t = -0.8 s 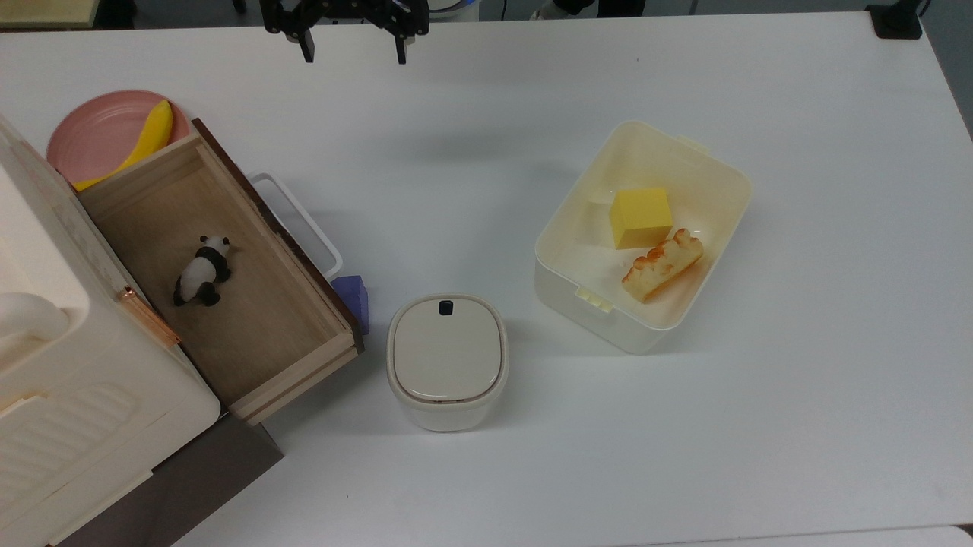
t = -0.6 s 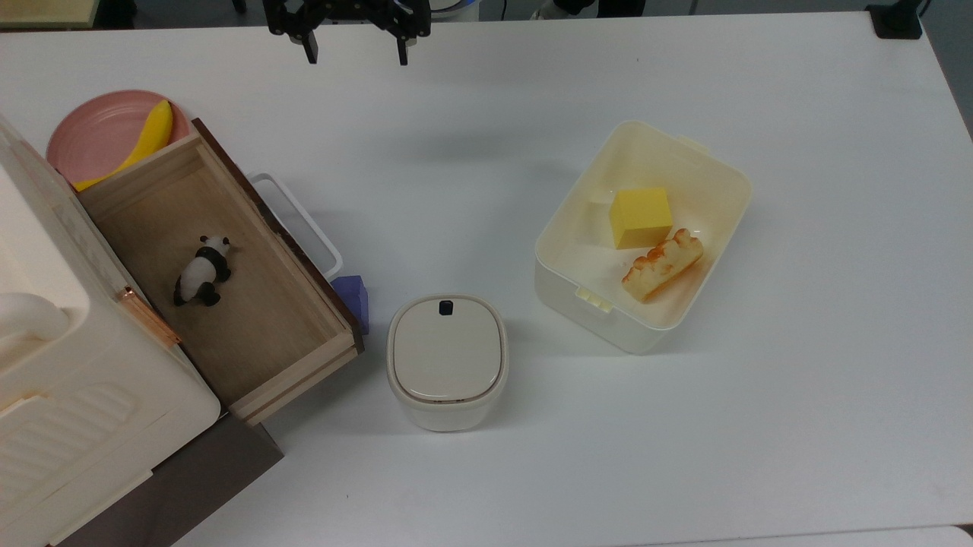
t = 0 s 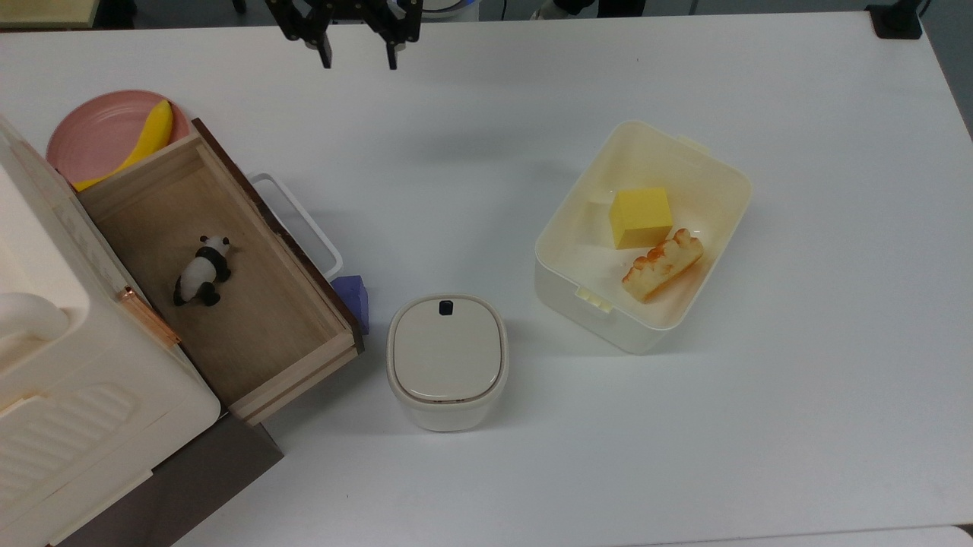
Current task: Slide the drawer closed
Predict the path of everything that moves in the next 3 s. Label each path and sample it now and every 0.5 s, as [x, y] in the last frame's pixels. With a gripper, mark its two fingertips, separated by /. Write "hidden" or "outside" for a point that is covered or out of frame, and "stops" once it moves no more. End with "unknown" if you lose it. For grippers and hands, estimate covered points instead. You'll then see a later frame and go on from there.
wooden drawer with white handle: [217, 270] [217, 270] [217, 270] [217, 270] [148, 310] [93, 341] [91, 343]
gripper: [329, 61]/[393, 62] [355, 64]/[384, 68] [380, 115]/[400, 130] [343, 200]/[344, 201] [262, 253]/[262, 254] [187, 288]/[187, 289] [302, 236]/[307, 239]

